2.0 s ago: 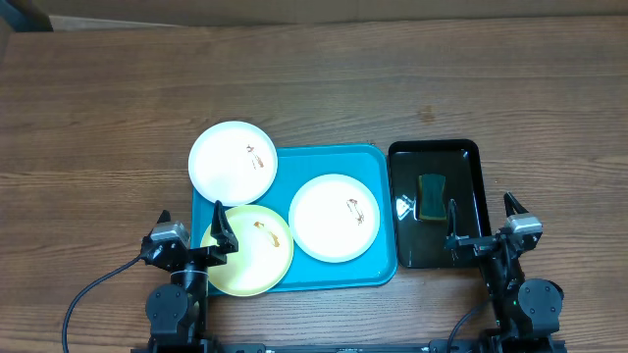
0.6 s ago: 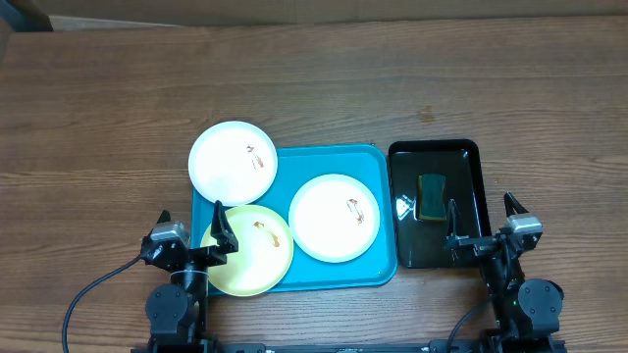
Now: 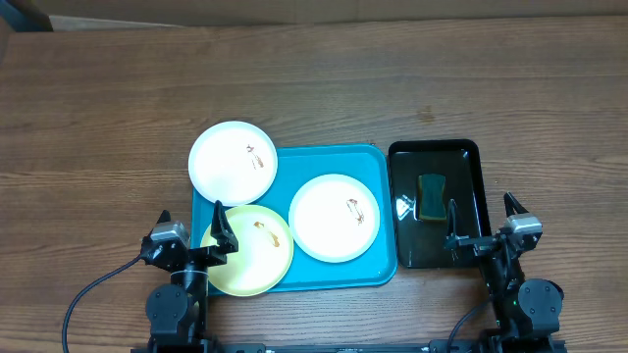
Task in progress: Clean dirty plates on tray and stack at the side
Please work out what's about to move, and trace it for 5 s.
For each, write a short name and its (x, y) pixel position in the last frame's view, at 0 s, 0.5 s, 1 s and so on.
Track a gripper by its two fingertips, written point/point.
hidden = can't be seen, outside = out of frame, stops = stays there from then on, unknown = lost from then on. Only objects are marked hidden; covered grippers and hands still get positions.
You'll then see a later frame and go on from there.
white plate: (334, 218) (334, 218) (334, 218) (334, 218) (334, 218) (334, 218) (334, 218) (335, 218) (339, 210) (344, 195) (342, 198)
robot's left gripper: (168, 211)/(217, 202) (168, 211)/(217, 202) (179, 207)/(227, 203) (144, 207)/(209, 210) (179, 200)/(237, 192) (238, 201)/(288, 195) (278, 199)/(317, 198) (288, 204)/(304, 204) (302, 192)/(304, 192) (288, 186)/(305, 188) (299, 206)/(308, 207)
robot's right gripper: (455, 200)/(506, 197) (455, 200)/(506, 197) (454, 198)/(504, 192) (473, 213)/(527, 203) (465, 160)/(522, 171) (442, 163)/(480, 174) (435, 182)/(460, 192) (430, 202)/(451, 212) (429, 211)/(450, 220) (436, 198)/(458, 207) (441, 191)/(463, 199)

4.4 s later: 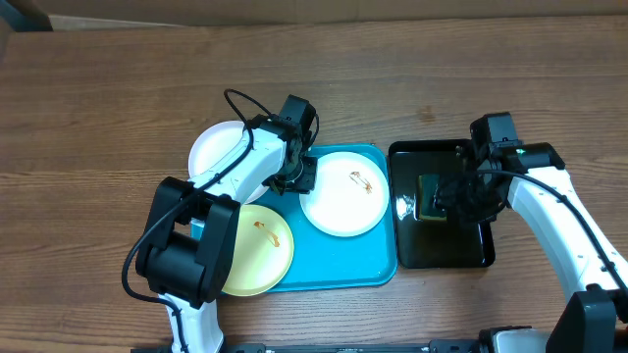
green and yellow sponge: (432, 197) (432, 197) (432, 197) (432, 198) (433, 202) (435, 205) (437, 208) (440, 213) (442, 216) (443, 218) (444, 221)
robot's left gripper: (293, 187)/(306, 188) (294, 205)/(308, 206) (298, 204)/(298, 204) (293, 197)/(294, 197) (291, 196)/(292, 196) (291, 195)/(294, 195) (290, 196)/(294, 196) (290, 197)/(294, 197) (292, 198)/(292, 198) stops
robot's right gripper: (433, 204)/(455, 213) (439, 190)/(461, 198) (441, 202)/(470, 213) (433, 197)/(462, 207) (426, 213)/(444, 217) (418, 206)/(457, 214) (419, 185)/(454, 193) (423, 195)/(458, 202) (439, 213)/(440, 213) (443, 202)/(443, 202) (445, 208)/(445, 208)

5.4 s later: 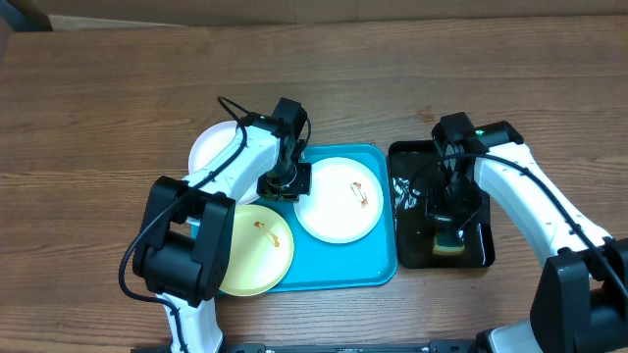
green and yellow sponge: (448, 240) (443, 228) (436, 219) (406, 210) (377, 201) (365, 198) (364, 200) (360, 201) (353, 199) (352, 196) (351, 193)
robot's right gripper: (448, 228)/(448, 228) (444, 218)/(444, 218) (433, 205)/(433, 205) (390, 180)/(391, 180) (363, 177)/(363, 177) (361, 186)/(366, 185) (365, 190)/(367, 189) (367, 192)/(367, 192) (347, 200)/(347, 200) (355, 170)/(355, 170) (354, 191)/(354, 191)

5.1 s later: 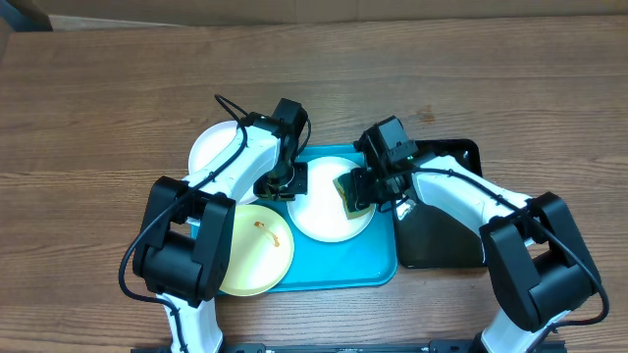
white plate: (332, 199) (331, 199) (331, 199) (330, 199) (330, 199) (330, 199) (328, 193) (323, 185) (319, 177) (322, 173) (323, 171)
green and yellow sponge: (352, 195) (348, 194) (339, 180) (331, 205) (336, 204) (342, 185) (387, 179) (457, 195) (464, 209) (455, 226) (450, 233)
robot's left gripper: (289, 199)/(289, 199) (288, 199)/(288, 199) (288, 198)/(288, 198) (287, 199)/(288, 199) (287, 199)/(288, 199) (287, 199)/(288, 199) (287, 198)/(287, 198) (283, 171)/(283, 171) (295, 168)/(295, 168) (305, 162)/(305, 162) (304, 162)/(304, 162)
robot's right gripper: (356, 193)/(356, 193) (346, 195)/(346, 195) (341, 179)/(341, 179) (333, 202)/(333, 202) (340, 201)/(340, 201) (354, 184)/(354, 184) (392, 168)/(392, 168) (464, 197)/(464, 197) (470, 207)/(470, 208) (456, 221)/(461, 224) (431, 214)/(472, 233)

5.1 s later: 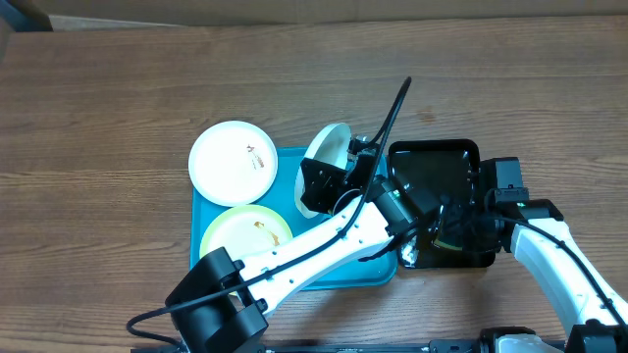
white plate: (323, 171) (319, 158) (310, 164) (320, 168) (285, 155) (209, 155) (133, 156) (109, 159) (114, 160) stops
robot's left gripper: (302, 162)/(302, 163) (295, 156)/(295, 156) (291, 157)/(292, 157) (306, 160)/(307, 160) (278, 156)/(278, 156) (206, 112)/(207, 112) (62, 170)/(62, 169) (84, 190)/(84, 190) (93, 173)/(105, 151) (223, 157)/(240, 149) (304, 201)/(322, 201)

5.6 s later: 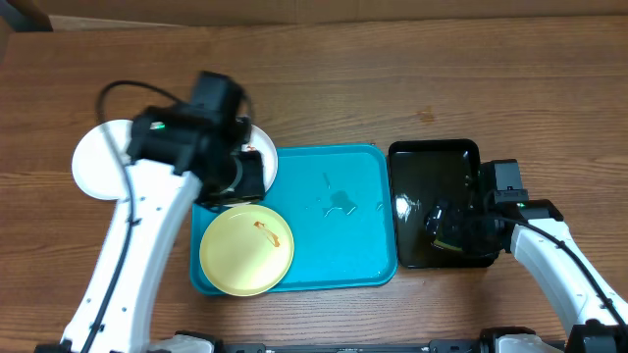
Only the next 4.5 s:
robot's left gripper: (240, 194)/(263, 191) (228, 201)/(250, 194) (192, 201)/(238, 182) (192, 201)/(237, 182) (192, 201)/(237, 182) (192, 201)/(237, 182) (192, 201)/(237, 182) (192, 202)/(237, 182) (192, 202)/(237, 182) (191, 190)/(236, 171)
robot's right gripper: (428, 221)/(469, 241) (434, 222)/(470, 236) (446, 224)/(447, 224) (431, 207)/(460, 216) (433, 203)/(458, 211) (423, 200)/(467, 211) (442, 219)/(456, 221) (443, 236)/(444, 237) (421, 222)/(465, 230) (419, 214)/(465, 222)

